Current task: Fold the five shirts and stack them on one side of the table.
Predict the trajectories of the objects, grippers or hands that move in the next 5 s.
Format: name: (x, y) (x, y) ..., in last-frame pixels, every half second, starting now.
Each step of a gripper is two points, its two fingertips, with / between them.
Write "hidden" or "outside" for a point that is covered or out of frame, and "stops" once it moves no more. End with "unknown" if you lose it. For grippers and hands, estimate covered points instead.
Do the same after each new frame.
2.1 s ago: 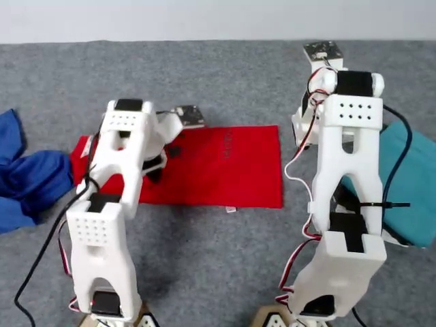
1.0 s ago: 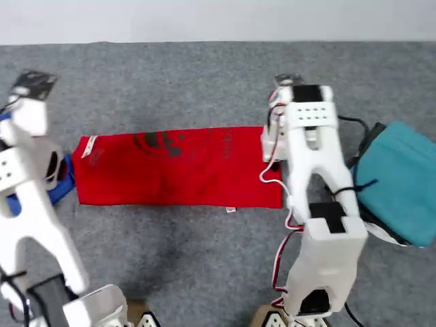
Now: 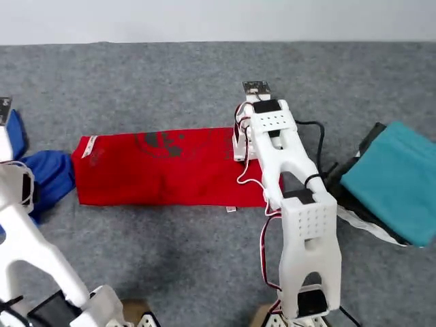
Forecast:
red shirt: (180, 168) (184, 166) (188, 165) (193, 164) (175, 164) (170, 164) (169, 164) (168, 165) (167, 165) (165, 168) (163, 173)
left gripper: (12, 203)/(1, 199) (18, 197)/(6, 193) (23, 191)/(10, 188) (29, 185)/(15, 183) (28, 185)/(14, 183) (27, 185)/(14, 183) outside outside outside outside outside
right gripper: (262, 166)/(279, 163) (248, 158)/(261, 155) (233, 150)/(242, 147) (218, 142)/(223, 139) (157, 155)/(162, 151) (137, 161)/(142, 157) (138, 163)/(144, 158) (142, 165)/(151, 158) (147, 167)/(157, 158) (167, 162)/(178, 153) (199, 152)/(209, 145)

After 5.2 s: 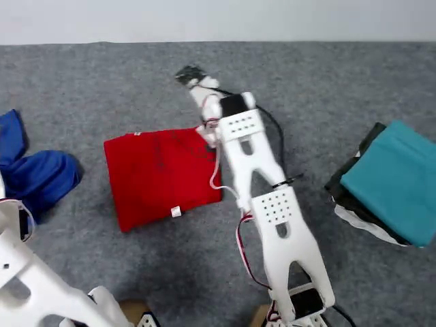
red shirt: (162, 175) (162, 175) (162, 175) (162, 175) (168, 171) (172, 168) stops
right gripper: (211, 148)/(221, 142) (212, 144)/(220, 139) (213, 140)/(220, 136) (208, 143)/(215, 139) (211, 141)/(218, 137) (209, 141)/(215, 137) (192, 149)/(199, 145) (209, 172)/(215, 169) (211, 181)/(218, 178) (206, 180)/(213, 177) (198, 188)/(204, 185)

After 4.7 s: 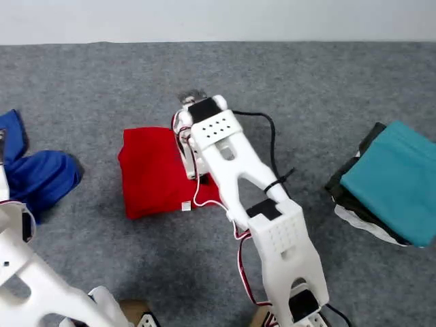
red shirt: (174, 170) (173, 170) (174, 172) (192, 169) (215, 163) (238, 158) (238, 158) (238, 158) (244, 155) (251, 152) (302, 137)
right gripper: (203, 183)/(210, 180) (194, 191)/(201, 188) (197, 196)/(203, 193) (219, 179)/(227, 176) (247, 157)/(257, 154) (274, 135)/(286, 132) (255, 139)/(271, 141) (237, 143)/(256, 150) (248, 137)/(261, 141) (259, 131)/(267, 132) (308, 112)/(315, 113)

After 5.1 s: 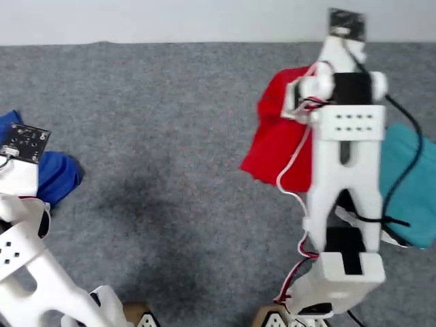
red shirt: (315, 133) (375, 133) (388, 157) (390, 170) (390, 170) (383, 173) (383, 172) stops
right gripper: (320, 108)/(327, 109) (388, 113)/(395, 115) (421, 136)/(427, 139) (426, 159)/(434, 163) (416, 144)/(429, 149) (352, 168)/(361, 171) (381, 142)/(389, 144) (383, 134)/(390, 136) (390, 130)/(397, 132) outside outside

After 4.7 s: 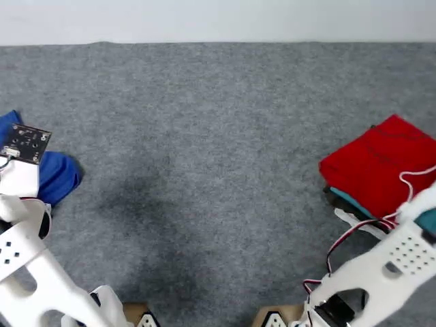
left gripper: (16, 217)/(3, 213) (16, 217)/(3, 213) (16, 217)/(3, 213) (16, 218)/(4, 214) (16, 218)/(4, 214) (15, 217)/(3, 213) (12, 216)/(1, 211) (10, 213)/(0, 208) (6, 215)/(0, 210) (4, 206)/(0, 203) (4, 181)/(0, 179)
right gripper: outside outside (424, 191)/(431, 195) (426, 178)/(433, 182) outside outside (411, 180)/(418, 184) (382, 204)/(389, 207) (371, 217)/(378, 221) (371, 219)/(378, 223) (372, 223)/(378, 226)

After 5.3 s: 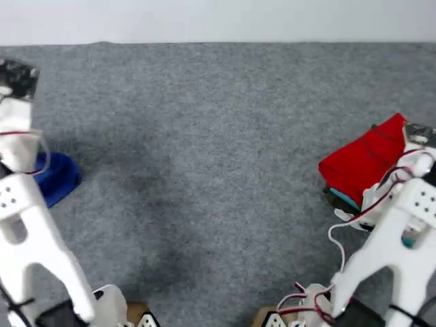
blue shirt: (22, 168) (135, 146) (149, 178) (95, 198) (92, 202) (92, 202) (92, 202) (106, 166) (121, 131) (133, 111) (142, 116)
left gripper: (5, 155)/(1, 153) (106, 149)/(100, 145) (91, 170)/(85, 168) (8, 210)/(3, 208) (8, 222)/(3, 220) (8, 222)/(3, 220) (7, 222)/(1, 220) (5, 159)/(1, 156) (4, 96)/(0, 93) (7, 58)/(3, 55) (16, 58)/(11, 55)
right gripper: (372, 228)/(379, 231) (372, 235)/(380, 238) (368, 232)/(377, 235) (283, 208)/(301, 204) (172, 202)/(187, 189) (128, 215)/(140, 203) (144, 193)/(150, 189) (179, 135)/(187, 130) (214, 77)/(223, 72) (239, 45)/(249, 40) (249, 54)/(258, 48)

